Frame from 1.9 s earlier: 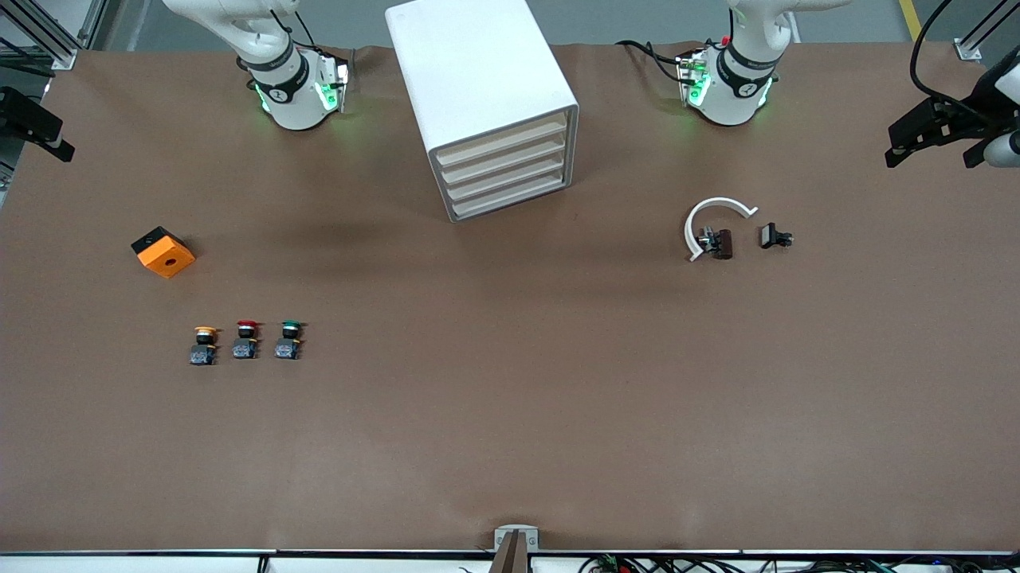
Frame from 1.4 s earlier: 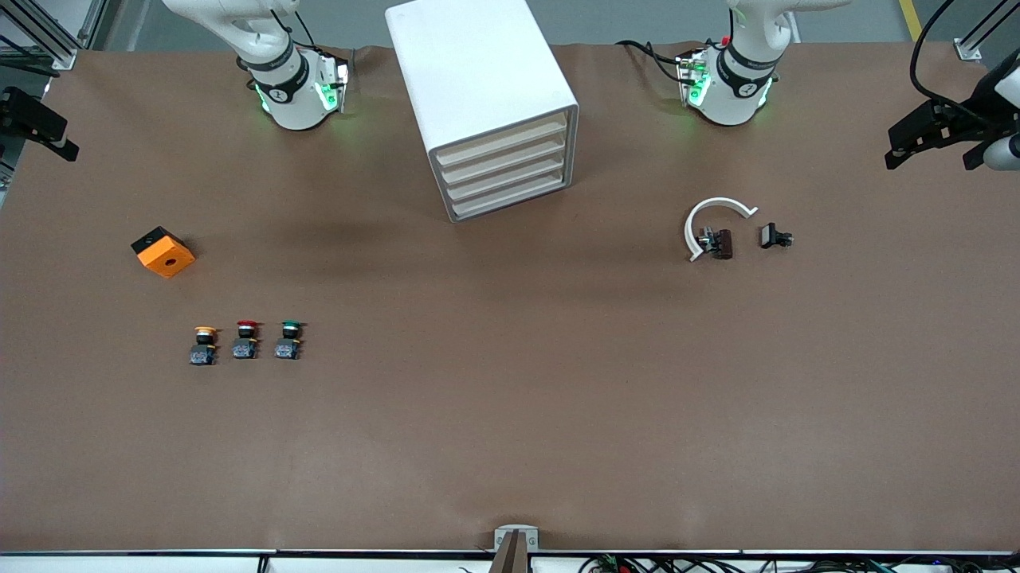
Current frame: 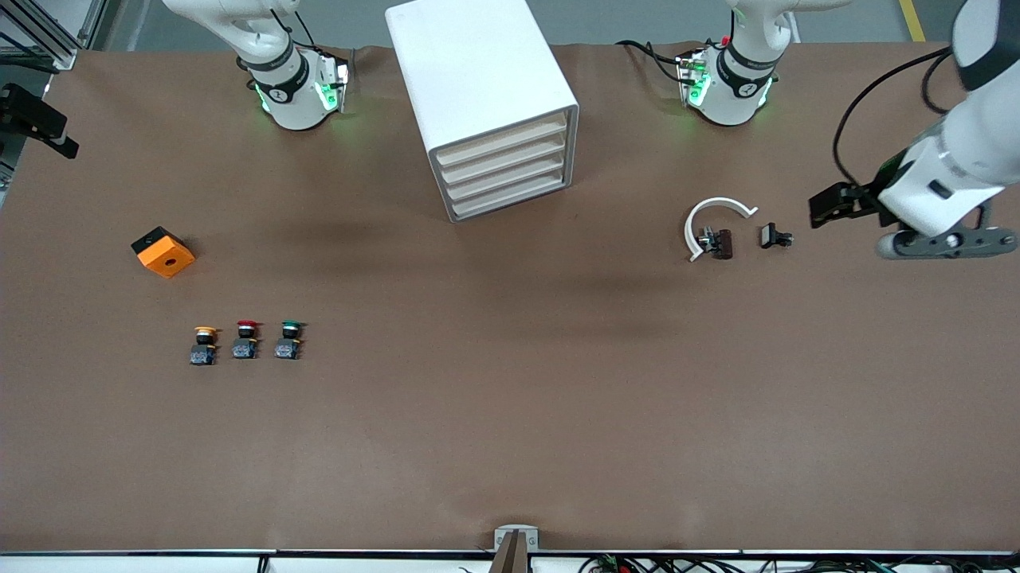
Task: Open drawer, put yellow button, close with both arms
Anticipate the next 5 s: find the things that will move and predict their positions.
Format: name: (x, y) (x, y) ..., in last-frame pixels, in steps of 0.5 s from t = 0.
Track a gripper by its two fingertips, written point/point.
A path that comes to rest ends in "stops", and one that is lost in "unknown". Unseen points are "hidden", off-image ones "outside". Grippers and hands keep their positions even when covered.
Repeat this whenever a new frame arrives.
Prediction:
robot's left gripper: (815, 223)/(878, 221) (722, 246)/(779, 251) (624, 248)/(675, 253) (558, 260)/(601, 242) (529, 259)/(548, 216) (526, 236)/(525, 190) (513, 206)/(508, 163) (506, 198)/(502, 160) (509, 182)/(507, 146) (505, 179)/(500, 146) (500, 169)/(492, 141)
robot's right gripper: (4, 155)/(74, 156) (4, 155)/(74, 156) (4, 155)/(74, 156) (3, 155)/(73, 156) (33, 192)/(97, 194) (56, 268)/(112, 273) (91, 326)/(142, 331) (133, 341)/(177, 348) (153, 352)/(195, 358) (170, 362)/(211, 367) (179, 356)/(219, 361)

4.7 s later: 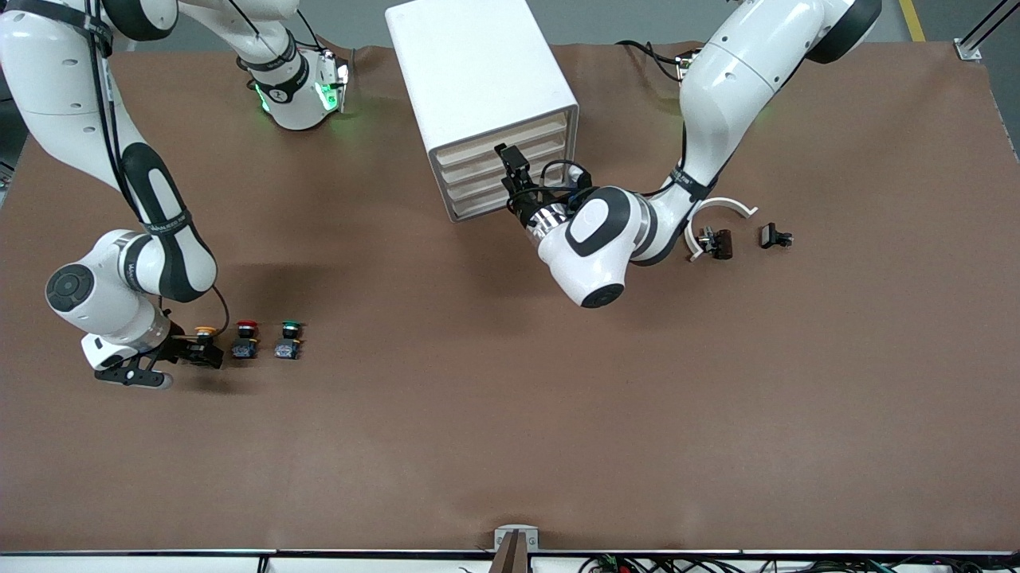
yellow push button: (204, 345) (204, 345) (203, 346) (200, 345) (197, 337) (202, 333) (228, 322) (298, 284) (382, 234) (467, 184) (496, 174)
white cabinet drawer: (502, 135) (502, 135) (502, 135) (502, 136) (505, 142) (509, 155) (512, 165) stops
robot's left gripper: (504, 177)/(498, 146) (495, 161)/(489, 137) (491, 150)/(489, 143) (490, 149)/(489, 143) (494, 160)/(493, 155) (505, 183)/(503, 178) (511, 203)/(509, 198) (509, 215)/(507, 207) (529, 262)/(519, 228) (580, 301)/(575, 253) (627, 315)/(637, 262)
robot's right gripper: (175, 360)/(215, 365) (182, 353)/(221, 358) (200, 349)/(220, 351) (192, 350)/(208, 352) (194, 339)/(212, 343) (195, 338)/(212, 342) (217, 326)/(233, 333) (301, 286)/(316, 298) (380, 242)/(395, 256) (469, 181)/(483, 196) (500, 149)/(513, 165)

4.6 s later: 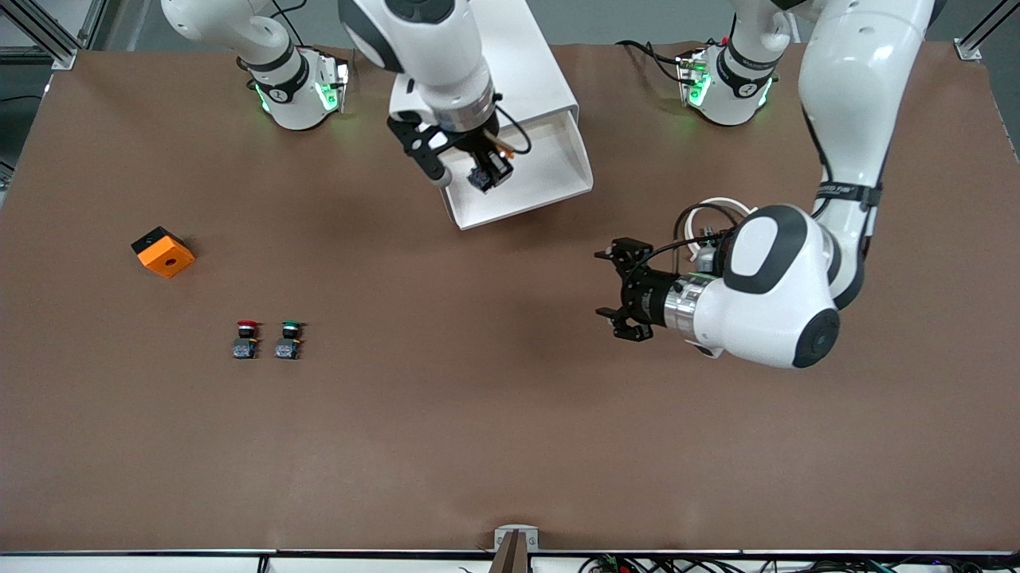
yellow push button: (489, 170) (499, 175) (508, 180) (515, 182) (516, 181) (516, 181) (516, 181) (513, 171) (508, 159) hidden hidden
white cabinet drawer: (513, 169) (513, 169) (513, 169) (513, 169) (513, 169) (513, 169) (513, 169) (511, 162) (506, 148) (503, 138) (502, 135)
robot's left gripper: (598, 307)/(596, 256) (635, 317)/(650, 266) (631, 308)/(668, 269) (636, 304)/(684, 279) (609, 295)/(661, 278) (555, 275)/(604, 266) (533, 248)/(579, 243) (506, 221)/(550, 213) (487, 189)/(530, 179) (481, 172)/(523, 159) (479, 164)/(520, 151)
robot's right gripper: (483, 168)/(496, 184) (502, 150)/(514, 166) (507, 161)/(518, 177) (504, 156)/(526, 187) (482, 160)/(514, 198) (377, 223)/(422, 252) (235, 277)/(288, 291) (117, 294)/(176, 295) (48, 279)/(111, 284) (18, 257)/(84, 265) outside/(55, 224)

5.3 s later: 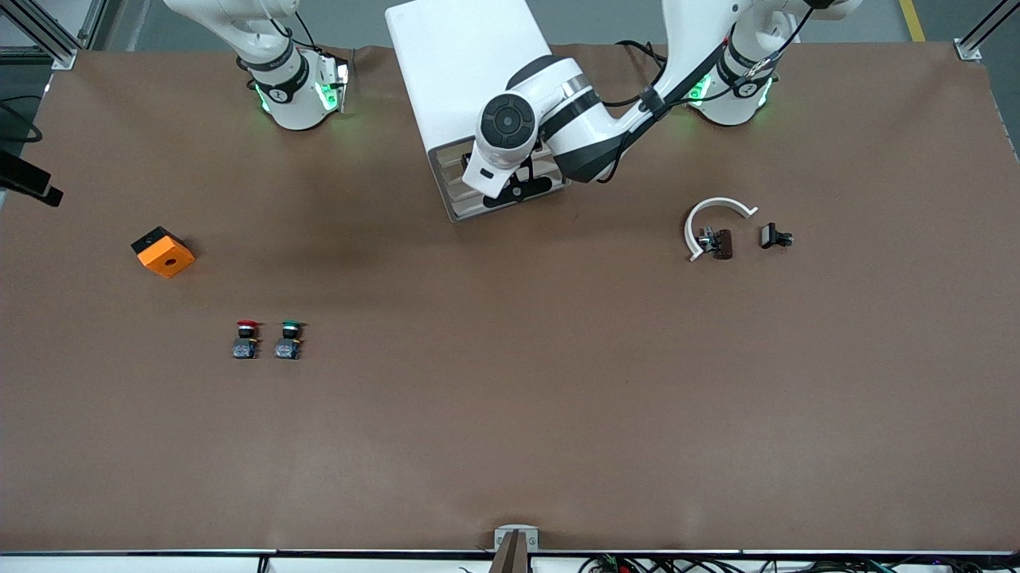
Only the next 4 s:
robot's left gripper: (479, 165)/(520, 152) (504, 217)/(546, 201) (581, 290)/(623, 265) (672, 327)/(718, 298) (723, 325)/(774, 297) (792, 290)/(849, 267) (836, 220)/(902, 206) (843, 185)/(911, 179) (853, 184)/(922, 180)
robot's right gripper: outside/(57, 203) outside/(54, 179) outside/(55, 177) outside/(64, 171) (0, 166)/(67, 173) (1, 169)/(67, 176) (2, 173)/(69, 180) stops

